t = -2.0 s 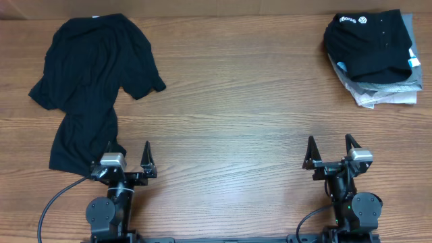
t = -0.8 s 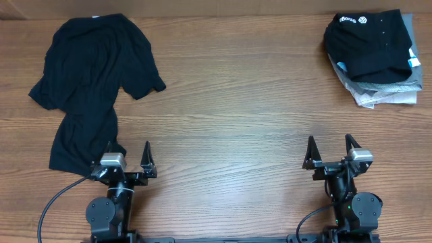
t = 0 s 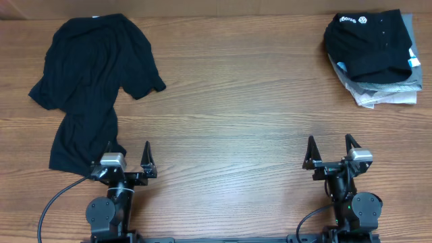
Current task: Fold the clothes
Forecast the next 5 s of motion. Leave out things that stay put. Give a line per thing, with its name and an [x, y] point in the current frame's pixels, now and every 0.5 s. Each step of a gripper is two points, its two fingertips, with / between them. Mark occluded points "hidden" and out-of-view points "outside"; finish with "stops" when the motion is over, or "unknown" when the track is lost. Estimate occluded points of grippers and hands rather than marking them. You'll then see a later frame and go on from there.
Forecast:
black t-shirt: [92, 84] [92, 84] [92, 84] [93, 84] [94, 85] [94, 85] [94, 85] [94, 85] [109, 86] [127, 87] [145, 88]
robot's left gripper: [111, 143]/[146, 141] [111, 143]/[146, 141] [106, 142]/[143, 141] [101, 119]/[140, 119] [101, 99]/[138, 95] [105, 110]/[138, 102] [129, 81]/[157, 77] [142, 76]/[166, 73] [152, 83]/[160, 81] [198, 85]/[198, 85] [246, 71]/[249, 72]
robot's right gripper: [309, 138]/[344, 136] [310, 137]/[345, 136] [308, 137]/[343, 130] [310, 111]/[347, 104] [296, 69]/[329, 68] [258, 73]/[286, 66] [256, 71]/[278, 66] [257, 72]/[277, 68] [257, 72]/[277, 68] [264, 70]/[282, 67] [305, 58]/[324, 62]

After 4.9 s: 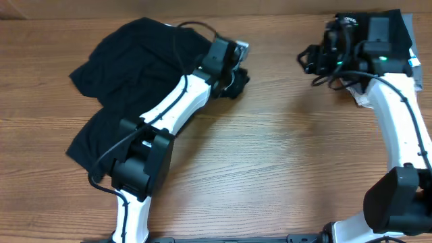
black t-shirt: [142, 88] [160, 91] [162, 92] [162, 92] [162, 92] [162, 92] [162, 92] [162, 92] [162, 91] [141, 94] [133, 95]
robot's left gripper: [240, 75]/[241, 76] [238, 71]/[266, 78] [161, 93]/[197, 90] [117, 125]/[149, 113] [111, 142]/[127, 132] [124, 137]/[134, 133] [122, 142]/[129, 140] [125, 142]/[126, 142] [81, 112]/[81, 112] [26, 103]/[26, 103] [7, 100]/[38, 77]
robot's right gripper: [297, 59]/[315, 63] [311, 56]/[331, 63] [295, 71]/[314, 77] [274, 78]/[294, 81] stops

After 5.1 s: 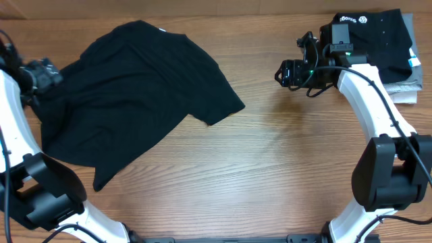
robot's left gripper: [26, 102]/[56, 79] [97, 115]/[123, 101] [106, 169]/[135, 147] [113, 198]/[128, 170] [108, 188]/[115, 168] [108, 178]/[109, 176] [100, 168]/[129, 154] [85, 131]/[111, 128] [102, 151]/[123, 158] [115, 162]/[130, 165] [135, 150]/[135, 150]

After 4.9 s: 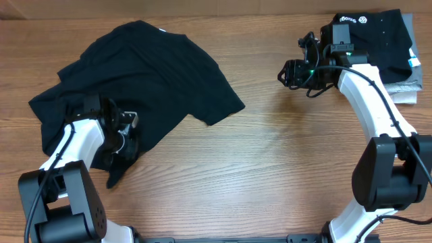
black t-shirt: [132, 95] [132, 95] [132, 95] [137, 95] [160, 92] [184, 89] [190, 93] [194, 96] [188, 96] [182, 97] [182, 97]
robot's left gripper: [133, 153]/[133, 153] [141, 143]/[141, 143] [141, 141]/[141, 141] [141, 141]/[141, 141] [145, 141]/[145, 141] [192, 136]/[192, 136] [185, 134]/[198, 135] [140, 125]/[146, 124] [118, 120]/[118, 120] [90, 96]/[92, 95] [120, 98]/[133, 93]
robot's right gripper: [278, 79]/[294, 82] [240, 102]/[260, 100] [238, 108]/[253, 103] [235, 113]/[244, 109] [253, 97]/[254, 97] [300, 69]/[300, 69] stops

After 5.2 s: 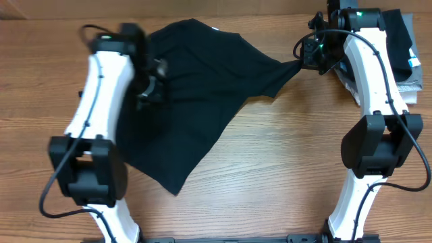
black t-shirt: [182, 97] [182, 97] [182, 97] [182, 97] [182, 97] [182, 97] [182, 94] [184, 90] [184, 90] [184, 89] [183, 86]
robot's left gripper: [151, 108]/[166, 107] [191, 157]/[205, 161] [181, 192]/[197, 195] [164, 194]/[182, 195] [169, 191]/[186, 191] [178, 189]/[186, 189] [182, 166]/[182, 166] [152, 135]/[152, 135] [152, 135]/[152, 135] [152, 135]/[152, 135] [151, 128]/[151, 128]
robot's right gripper: [301, 68]/[301, 68] [300, 65]/[302, 66] [298, 64]/[299, 65] [297, 63]/[300, 63] [296, 61]/[300, 62] [296, 61]/[300, 62] [296, 62]/[300, 63] [295, 65]/[299, 66] [289, 87]/[299, 90] [288, 100]/[300, 103] [292, 101]/[292, 101]

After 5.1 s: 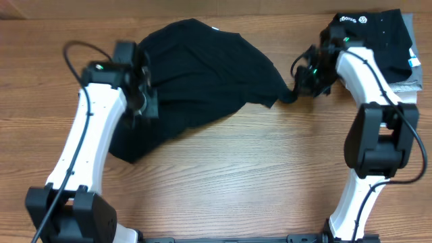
black t-shirt: [183, 85] [194, 68] [199, 59] [188, 72] [192, 86] [200, 80] [207, 65] [213, 50] [210, 65] [210, 77] [213, 95]
robot's left gripper: [146, 115]/[146, 115] [99, 55]/[99, 55] [36, 27]/[36, 27] outside outside outside outside [97, 48]/[97, 48] [112, 87]/[112, 87] [126, 128]/[126, 128] [132, 164]/[132, 164]
robot's right gripper: [295, 90]/[295, 90] [333, 36]/[333, 36] [366, 19]/[366, 19] [392, 25]/[392, 25] [403, 26]/[403, 26] outside outside [342, 22]/[342, 22] [341, 55]/[342, 55] [338, 103]/[338, 103] [332, 151]/[332, 151]

